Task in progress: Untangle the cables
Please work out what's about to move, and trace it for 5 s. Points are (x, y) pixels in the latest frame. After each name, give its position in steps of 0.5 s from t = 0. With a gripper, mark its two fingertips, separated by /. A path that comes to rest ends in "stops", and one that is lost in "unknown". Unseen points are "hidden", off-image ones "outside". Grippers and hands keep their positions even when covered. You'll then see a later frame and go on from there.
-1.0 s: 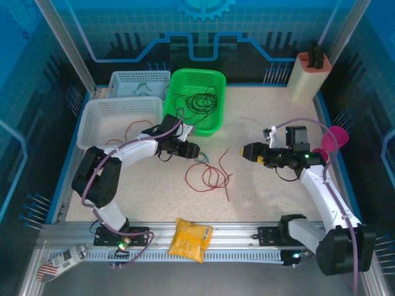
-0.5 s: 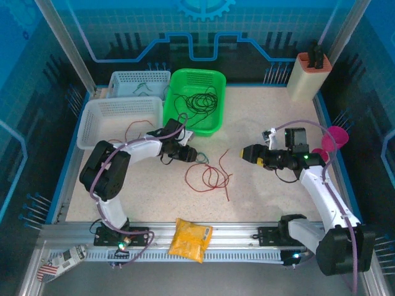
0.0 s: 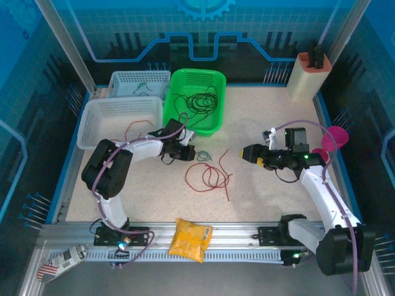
small green cable: (203, 156) (180, 124) (156, 93) (146, 76) (147, 89) stops
red cable: (213, 175) (213, 175) (213, 175) (213, 175) (213, 175) (209, 175) (196, 158) (170, 134) (137, 109) (131, 113) (132, 126)
red cable: (210, 179) (210, 179) (210, 179) (210, 179) (210, 179) (207, 179) (194, 174) (185, 171) (180, 170) stops
robot's left gripper: (193, 157)/(194, 157) (194, 135)/(194, 135) (159, 95)/(159, 95) (138, 81)/(138, 81) (130, 87)/(144, 79) (109, 95)/(128, 86) (111, 121)/(130, 112) (109, 127)/(130, 117) (97, 130)/(117, 117) (104, 128)/(124, 117) (157, 163)/(173, 161)
robot's right gripper: (240, 154)/(251, 159) (241, 153)/(251, 158) (235, 155)/(246, 158) (219, 165)/(234, 166) (214, 171)/(232, 170) (217, 180)/(227, 178) (205, 154)/(205, 154) (173, 114)/(173, 114) (140, 91)/(140, 91) (135, 117)/(154, 113) (199, 119)/(217, 116)

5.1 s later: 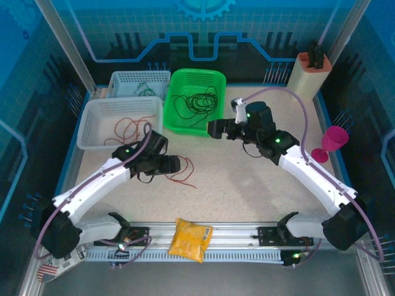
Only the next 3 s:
red cable: (178, 170) (178, 170) (188, 151) (160, 135) (145, 127) (147, 129) (147, 129)
robot's left gripper: (160, 168)/(176, 166) (169, 181)/(180, 178) (175, 137)/(176, 136) (127, 93)/(127, 92) (120, 120)/(138, 113) (113, 137)/(135, 131) (122, 135)/(144, 132)
robot's right gripper: (209, 125)/(227, 123) (235, 128)/(255, 129) (245, 133)/(264, 135) (249, 134)/(268, 136) (257, 138)/(278, 142) (268, 138)/(290, 140) (264, 135)/(285, 135)

